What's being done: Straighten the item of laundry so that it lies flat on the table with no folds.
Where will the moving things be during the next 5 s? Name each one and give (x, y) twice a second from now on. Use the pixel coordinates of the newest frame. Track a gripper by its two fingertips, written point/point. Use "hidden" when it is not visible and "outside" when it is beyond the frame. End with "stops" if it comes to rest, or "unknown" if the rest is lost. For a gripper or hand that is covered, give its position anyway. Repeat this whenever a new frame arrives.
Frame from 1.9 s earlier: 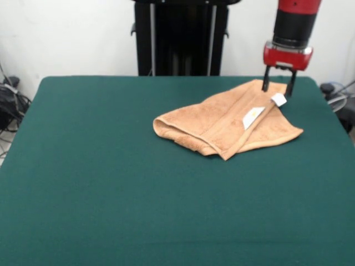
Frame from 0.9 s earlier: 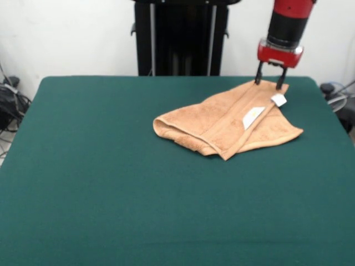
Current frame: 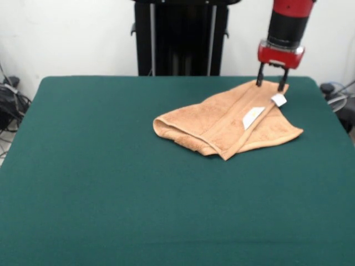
peach towel: (231, 122) (231, 122) (231, 122) (231, 123) (231, 123) (232, 123) (231, 123) (230, 121) (229, 119) (228, 117) (224, 112)
red and black robot gripper: (258, 85)/(280, 91) (266, 87)/(288, 92) (268, 90)/(291, 95) (260, 97)/(279, 103) (263, 99)/(274, 103) (264, 100)/(272, 103) (262, 96)/(269, 99) (253, 87)/(260, 90) (240, 76)/(247, 79) (231, 72)/(237, 76) (219, 66)/(225, 70)

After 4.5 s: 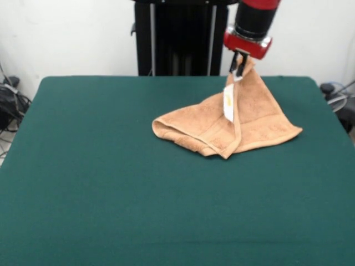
peach towel: (229, 117) (225, 113) (220, 109) (216, 109) (206, 109) (197, 110) (198, 113) (198, 115) (198, 118) (196, 112) (193, 113)
red and black robot gripper: (232, 73)/(239, 76) (220, 66)/(226, 70) (211, 59)/(217, 64) (199, 62)/(206, 67) (174, 73)/(180, 76) (155, 85)/(163, 87) (159, 106)/(167, 105) (161, 120)/(169, 117) (160, 124)/(168, 121) (151, 96)/(158, 93) (149, 72)/(156, 70)

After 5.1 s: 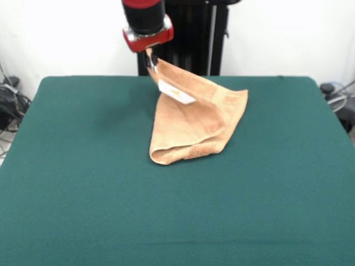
peach towel: (192, 113) (191, 110) (183, 107) (175, 106) stops
red and black robot gripper: (148, 67)/(155, 65) (143, 57)/(150, 55) (126, 57)/(134, 55) (111, 64)/(118, 63) (103, 80)/(116, 76) (101, 90)/(122, 80) (103, 95)/(124, 83) (109, 86)/(131, 77) (114, 83)/(138, 75) (115, 91)/(140, 83) (125, 96)/(149, 87)

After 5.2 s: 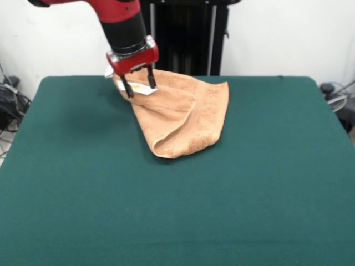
red and black robot gripper: (131, 97)/(154, 88) (142, 97)/(163, 88) (164, 96)/(184, 85) (181, 96)/(201, 84) (182, 95)/(200, 84) (174, 94)/(193, 84) (173, 96)/(193, 87) (179, 99)/(199, 91) (180, 100)/(200, 91) (178, 101)/(198, 93) (180, 104)/(198, 97)

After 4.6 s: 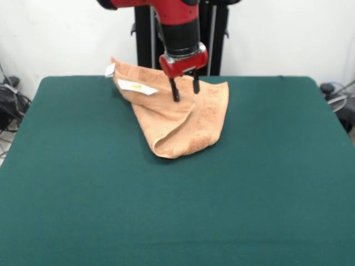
red and black robot gripper: (177, 101)/(197, 93) (181, 105)/(199, 98) (185, 104)/(193, 102) (182, 105)/(188, 104) (171, 111)/(179, 108) (163, 114)/(184, 106) (162, 115)/(184, 107) (161, 117)/(182, 109) (161, 121)/(176, 115) (161, 121)/(168, 120) (161, 121)/(168, 120)

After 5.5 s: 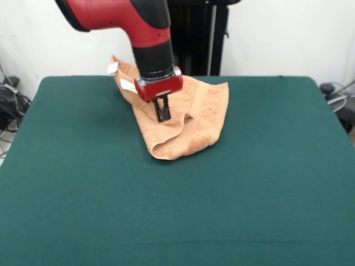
red and black robot gripper: (161, 122)/(168, 120) (160, 122)/(173, 117) (158, 121)/(179, 111) (158, 115)/(179, 107) (164, 106)/(187, 100) (167, 102)/(191, 99) (160, 100)/(184, 101) (153, 94)/(176, 98) (157, 88)/(180, 93) (167, 83)/(188, 89) (171, 81)/(191, 87)

